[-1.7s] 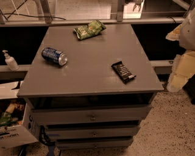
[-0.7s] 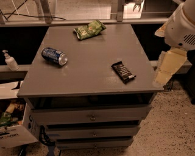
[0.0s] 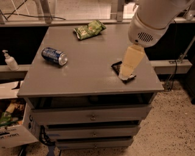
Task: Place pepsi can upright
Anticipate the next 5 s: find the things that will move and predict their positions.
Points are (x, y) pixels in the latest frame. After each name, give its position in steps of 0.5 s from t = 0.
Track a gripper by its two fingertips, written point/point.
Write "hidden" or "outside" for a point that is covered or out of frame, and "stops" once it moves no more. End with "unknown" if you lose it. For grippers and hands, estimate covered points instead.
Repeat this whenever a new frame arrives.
robot gripper with yellow fingers: (123, 78)/(131, 31) (111, 75)/(120, 30) (105, 74)/(115, 30) (100, 73)/(112, 31) (87, 71)/(101, 32) (75, 69)/(90, 33) (63, 67)/(80, 33) (51, 66)/(69, 34) (44, 66)/(62, 35) (39, 66)/(58, 36) (41, 67)/(60, 38)

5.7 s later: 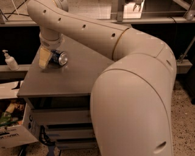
blue Pepsi can: (55, 56) (55, 56) (55, 56) (55, 56) (55, 56) (57, 53) (58, 48) (59, 46) (59, 44) (58, 43) (60, 46)
robot gripper with yellow fingers: (42, 67)/(62, 40) (41, 68)/(61, 41) (41, 68)/(60, 43) (42, 67)/(57, 46) (47, 63)/(55, 51) (48, 59)/(56, 47) (47, 53)/(56, 41) (47, 48)/(55, 38) (47, 44)/(56, 35) (46, 43)/(56, 35) (48, 44)/(58, 36)

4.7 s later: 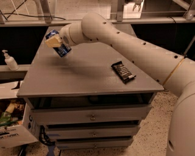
blue Pepsi can: (58, 43) (61, 45) (62, 43) (61, 43) (60, 44) (59, 46) (59, 49) stops
robot gripper with yellow fingers: (46, 43)/(56, 34) (49, 43)/(59, 35) (51, 39)/(63, 31) (50, 39)/(62, 32) (49, 40)/(61, 33) (49, 42)/(61, 35) (49, 45)/(61, 38) (49, 46)/(61, 38) (49, 46)/(61, 38) (50, 53)/(69, 38) (51, 59)/(78, 37)

